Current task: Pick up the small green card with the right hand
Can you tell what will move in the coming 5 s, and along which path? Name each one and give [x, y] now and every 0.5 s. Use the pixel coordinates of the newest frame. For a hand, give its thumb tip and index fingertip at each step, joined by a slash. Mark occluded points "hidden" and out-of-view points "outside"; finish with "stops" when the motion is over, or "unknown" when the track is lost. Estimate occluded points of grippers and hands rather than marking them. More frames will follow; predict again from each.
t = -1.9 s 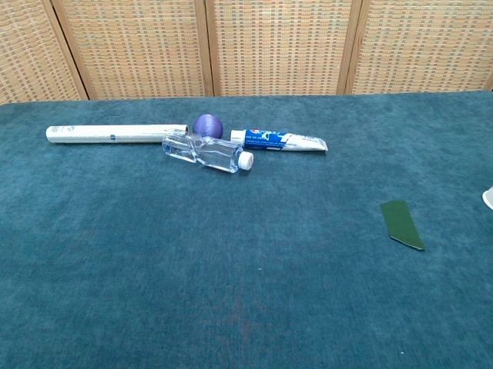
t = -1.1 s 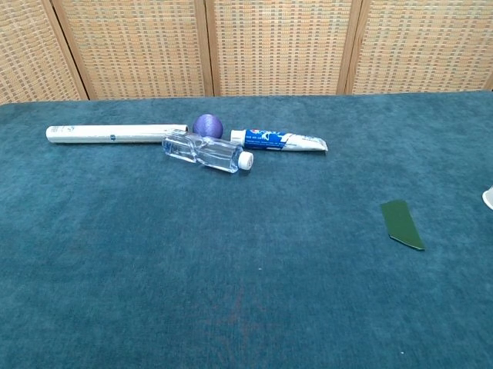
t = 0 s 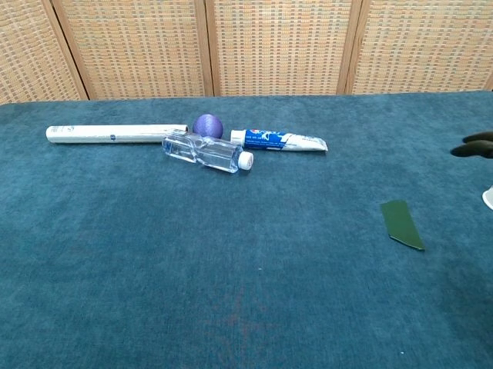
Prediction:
right robot hand: [491, 260]/[451, 152] [427, 258]/[397, 155] [408, 253]/[387, 158] [395, 248]/[382, 160] [396, 246]/[386, 162] [399, 246]/[390, 165] [401, 247]/[393, 168] [403, 239]/[399, 165] [405, 231]/[401, 160] [405, 233]/[399, 176] [402, 234]/[402, 200]

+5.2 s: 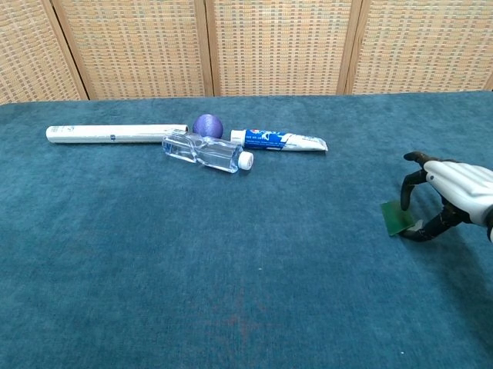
small green card: [401, 220] [401, 219] [401, 218] [402, 218] [403, 218] [403, 217] [403, 215] [402, 210] [399, 199] [404, 141] [456, 131]
right robot hand: [401, 233]/[404, 209] [402, 232]/[408, 218] [404, 229]/[410, 221] [408, 232]/[418, 226] [411, 232]/[422, 227] [412, 230]/[424, 227] [412, 225]/[424, 223] [410, 209]/[422, 206] [403, 188]/[415, 186] [411, 129]/[422, 124] outside

